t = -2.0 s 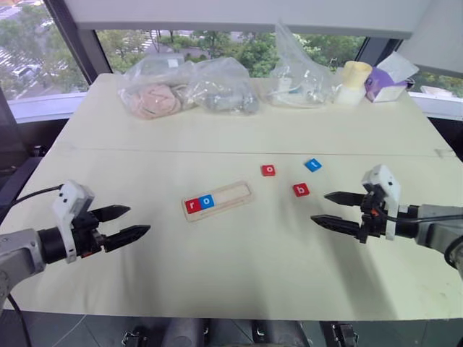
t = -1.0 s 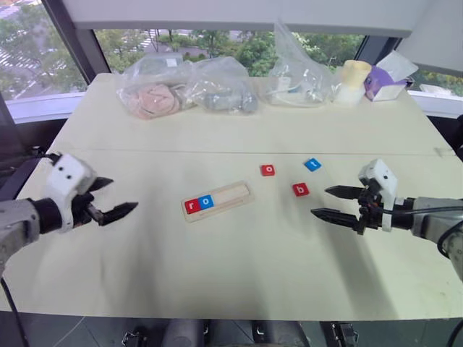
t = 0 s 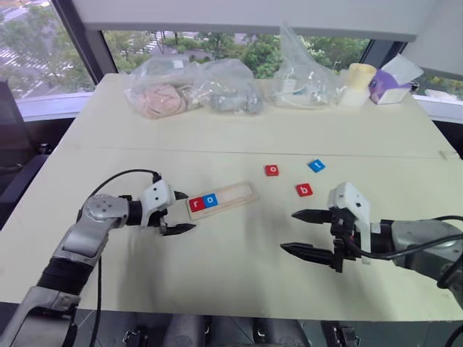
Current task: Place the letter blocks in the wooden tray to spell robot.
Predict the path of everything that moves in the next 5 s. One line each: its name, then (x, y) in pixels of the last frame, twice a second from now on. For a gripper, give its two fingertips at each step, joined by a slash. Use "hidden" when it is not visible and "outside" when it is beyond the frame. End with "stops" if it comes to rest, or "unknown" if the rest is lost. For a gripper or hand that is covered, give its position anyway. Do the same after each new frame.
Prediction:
wooden tray: (221, 200) (226, 207) (225, 223) (239, 204) stops
red letter r block: (196, 205) (201, 212) (198, 224) (212, 202) stops
blue letter o block: (210, 200) (214, 207) (212, 222) (226, 202) stops
red letter b block: (304, 189) (306, 191) (303, 190) (307, 191) (307, 191) (306, 190) (305, 189) (306, 188) (307, 188) (316, 194) (313, 205)
left gripper: (189, 197)/(196, 226) (193, 204)/(198, 229) (192, 213)/(190, 240) (208, 192)/(203, 216) (212, 193)/(205, 217) (201, 184)/(200, 209) (180, 168)/(190, 194) (186, 168)/(201, 197) (182, 173)/(197, 202) (183, 183)/(195, 213) (183, 189)/(191, 221)
right gripper: (291, 215)/(280, 245) (294, 213)/(281, 242) (300, 216)/(286, 243) (310, 239)/(297, 268) (310, 238)/(296, 266) (307, 206)/(288, 225) (301, 156)/(276, 160) (309, 179)/(286, 186) (311, 183)/(295, 190) (322, 191)/(309, 195) (321, 193)/(310, 207)

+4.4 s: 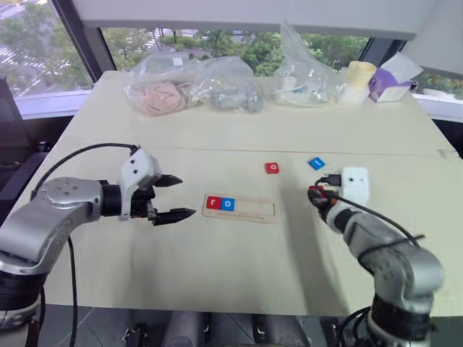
red letter b block: (316, 192) (313, 203) (311, 213) (308, 220) (309, 220) (262, 200) (243, 200) (240, 203) (242, 204) (237, 203) (237, 203)
left gripper: (183, 181)/(196, 211) (183, 188)/(192, 219) (182, 194)/(187, 227) (182, 200)/(181, 238) (176, 203)/(179, 240) (172, 199)/(176, 233) (172, 200)/(179, 233) (173, 200)/(181, 233) (177, 194)/(186, 227) (167, 164)/(184, 192) (165, 168)/(182, 194)
right gripper: (323, 190)/(309, 193) (321, 193)/(310, 205) (320, 195)/(312, 217) (315, 211)/(313, 241) (309, 212)/(308, 230) (262, 192)/(260, 207) (243, 192)/(241, 207) (239, 190)/(235, 216) (251, 140)/(240, 168) (291, 157)/(268, 168) (271, 160)/(258, 166)

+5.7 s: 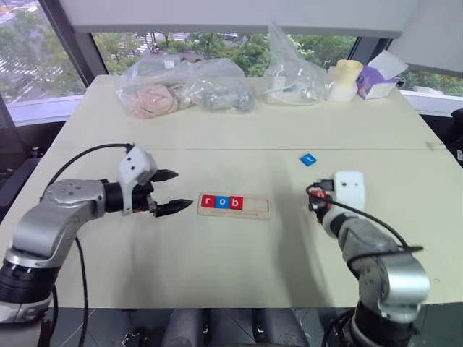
red letter o block: (318, 195) (315, 220) (313, 224) (313, 224) (306, 214) (275, 202) (256, 200) stops
left gripper: (179, 174)/(194, 201) (184, 173)/(197, 200) (187, 182)/(197, 211) (186, 189)/(196, 220) (183, 190)/(193, 222) (182, 192)/(192, 224) (183, 195)/(195, 226) stops
right gripper: (325, 193)/(310, 197) (330, 211)/(308, 214) (321, 189)/(301, 204) (315, 195)/(306, 222) (310, 205)/(305, 225) (278, 195)/(275, 210) (259, 192)/(257, 208) (263, 183)/(260, 203) (270, 166)/(264, 193) (277, 165)/(269, 194) (270, 173)/(263, 202)

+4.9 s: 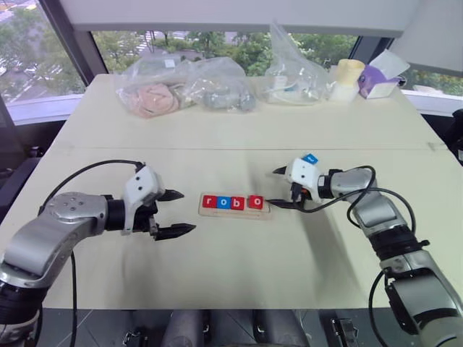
red letter o block: (255, 202) (250, 203) (250, 203) (249, 207) (249, 208) (249, 208) (248, 208) (249, 209) (247, 208) stops
blue letter t block: (310, 160) (310, 160) (310, 160) (310, 160) (310, 160) (309, 160) (308, 160) (323, 180) (317, 209) (305, 217) (304, 217)
left gripper: (184, 196)/(197, 226) (184, 196)/(197, 226) (184, 196)/(197, 226) (184, 197)/(197, 226) (187, 182)/(201, 211) (192, 173)/(204, 204) (196, 173)/(208, 205) (188, 175)/(203, 205) (193, 180)/(205, 212) (195, 184)/(205, 215) (199, 184)/(207, 218)
right gripper: (272, 172)/(265, 200) (261, 179)/(257, 209) (261, 167)/(255, 196) (255, 170)/(251, 199) (321, 130)/(298, 144) (337, 144)/(313, 150) (315, 155)/(298, 164) (331, 178)/(316, 183) (324, 206)/(309, 210) (313, 207)/(289, 215) (339, 180)/(320, 197)

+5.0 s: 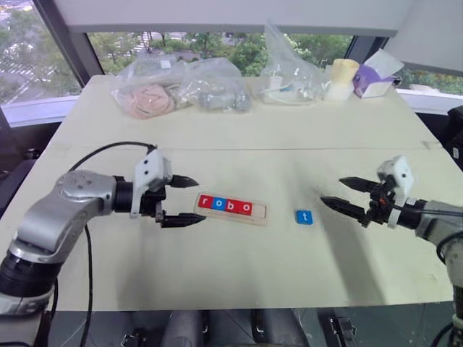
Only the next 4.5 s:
blue letter t block: (304, 217) (305, 217) (303, 215) (291, 200) (266, 205) (260, 209) stops
left gripper: (199, 184)/(207, 218) (190, 191)/(197, 223) (188, 190)/(196, 223) (190, 189)/(198, 222) (194, 194)/(202, 226) (192, 196)/(201, 227) (191, 197)/(200, 228) (190, 196)/(200, 226) (190, 193)/(199, 223) (190, 191)/(199, 221)
right gripper: (339, 180)/(320, 197) (317, 200)/(313, 228) (305, 206)/(302, 223) (293, 192)/(289, 207) (268, 198)/(265, 213) (262, 202)/(259, 217) (261, 192)/(257, 223) (279, 170)/(269, 199) (276, 178)/(267, 206) (274, 183)/(265, 211)

